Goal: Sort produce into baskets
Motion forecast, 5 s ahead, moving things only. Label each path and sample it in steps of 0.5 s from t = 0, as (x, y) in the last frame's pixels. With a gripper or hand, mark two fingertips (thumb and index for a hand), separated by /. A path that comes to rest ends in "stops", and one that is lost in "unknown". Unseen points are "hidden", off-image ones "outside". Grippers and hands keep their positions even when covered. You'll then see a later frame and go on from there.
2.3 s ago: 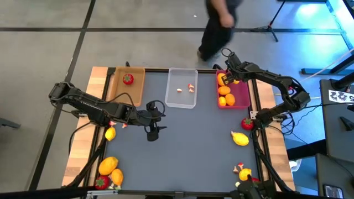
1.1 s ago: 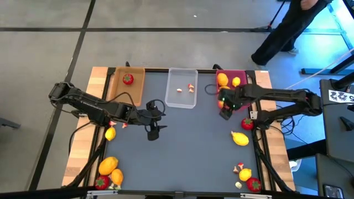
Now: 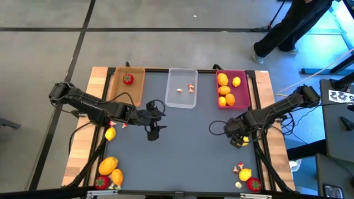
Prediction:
large yellow lemon: (240, 139) (240, 139) (241, 138) hidden hidden (240, 99) stops
passer-by's hand: (310, 1)/(306, 3) (313, 1)/(309, 3) (320, 4)/(314, 7) (341, 5)/(336, 8) outside outside outside outside outside outside outside
robot's left gripper: (166, 116)/(167, 126) (166, 116)/(167, 126) (166, 116)/(167, 126) (166, 116)/(167, 126) (166, 116)/(167, 126) (166, 116)/(167, 126) (166, 116)/(167, 126) (166, 115)/(167, 126) (144, 118)/(147, 127) (119, 130)/(126, 136) (113, 129)/(120, 135)
robot's right gripper: (238, 141)/(243, 133) (238, 143)/(243, 134) (238, 140)/(241, 135) (233, 124)/(237, 118) (237, 102)/(243, 98) (236, 97)/(241, 94) (237, 102)/(244, 97) (232, 96)/(241, 91) (204, 109)/(209, 100) (194, 129)/(197, 117) (191, 131)/(193, 119)

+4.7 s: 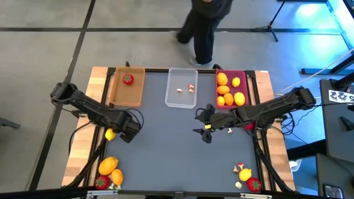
small yellow lemon: (111, 134) (110, 134) (109, 137) (110, 138) (114, 135) hidden (164, 131) (175, 131) (187, 122) (199, 112) (211, 101)
robot's left gripper: (114, 129)/(122, 135) (112, 130)/(119, 136) (108, 133)/(113, 141) (109, 135)/(112, 140) (122, 130)/(124, 136) (148, 124)/(149, 131) (170, 125)/(170, 133) (179, 127)/(179, 134) (179, 126)/(179, 135) (171, 124)/(171, 137) (164, 124)/(165, 136)
robot's right gripper: (193, 130)/(195, 119) (191, 131)/(193, 119) (191, 131)/(193, 119) (191, 131)/(193, 119) (191, 131)/(193, 119) (191, 130)/(193, 119) (182, 133)/(183, 121) (177, 138)/(176, 126) (177, 137)/(176, 131) (180, 133)/(179, 126) (204, 108)/(207, 102)

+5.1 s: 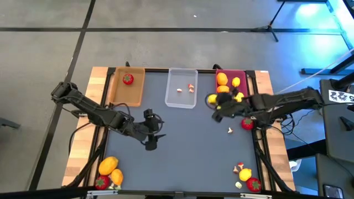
small yellow lemon: (213, 99) hidden hidden hidden (237, 92) hidden (237, 92) stops
brown-capped mushroom: (230, 130) (230, 130) (230, 130) (230, 130) (230, 130) (230, 130) hidden hidden hidden hidden (200, 119)
robot's right gripper: (211, 103)/(214, 98) (232, 88)/(238, 84) (233, 90)/(238, 87) (230, 92)/(237, 89) (228, 92)/(237, 86) (223, 110)/(229, 103) (223, 126)/(229, 119) (228, 134)/(235, 128) (229, 133)/(232, 131) (215, 130)/(216, 129) (197, 118)/(197, 116)

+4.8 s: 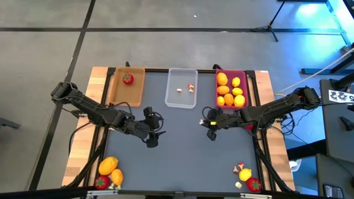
brown-capped mushroom: (201, 122) (198, 113) (194, 105) (193, 98) stops
robot's left gripper: (164, 120)/(166, 131) (164, 120)/(166, 131) (164, 120)/(166, 131) (157, 120)/(160, 131) (133, 120)/(139, 127) (123, 122)/(129, 126) (124, 124)/(128, 128) (134, 125)/(135, 127) (163, 116)/(164, 118) (172, 97)/(173, 99) (169, 90)/(173, 96)
robot's right gripper: (202, 125)/(202, 123) (194, 105)/(194, 104) (191, 93)/(193, 92) (186, 107)/(190, 100) (185, 120)/(187, 112) stops

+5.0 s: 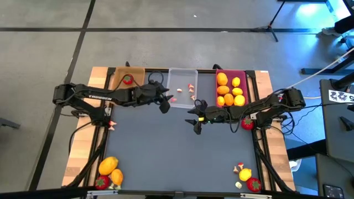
red-capped mushroom: (174, 100) (185, 99) stops
robot's left gripper: (169, 90)/(173, 96) (152, 104)/(155, 111) (138, 114)/(140, 121) (123, 117)/(124, 124) (117, 118)/(119, 126) (114, 120)/(115, 127) (115, 123)/(115, 125) (120, 124)/(120, 124) (139, 118)/(139, 119) (159, 108)/(159, 109) (173, 96)/(173, 97)

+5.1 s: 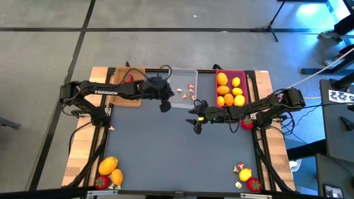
small beige mushroom: (112, 128) (112, 128) (112, 128) (112, 128) (112, 128) (112, 128) hidden hidden hidden hidden (169, 85)
robot's left gripper: (174, 93)/(174, 94) (170, 93)/(171, 100) (153, 110)/(154, 117) (136, 119)/(137, 126) (131, 126)/(132, 132) (121, 128)/(121, 135) (110, 125)/(110, 132) (112, 127)/(111, 129) (130, 123)/(130, 125) (158, 100)/(158, 103) (169, 83)/(171, 86)

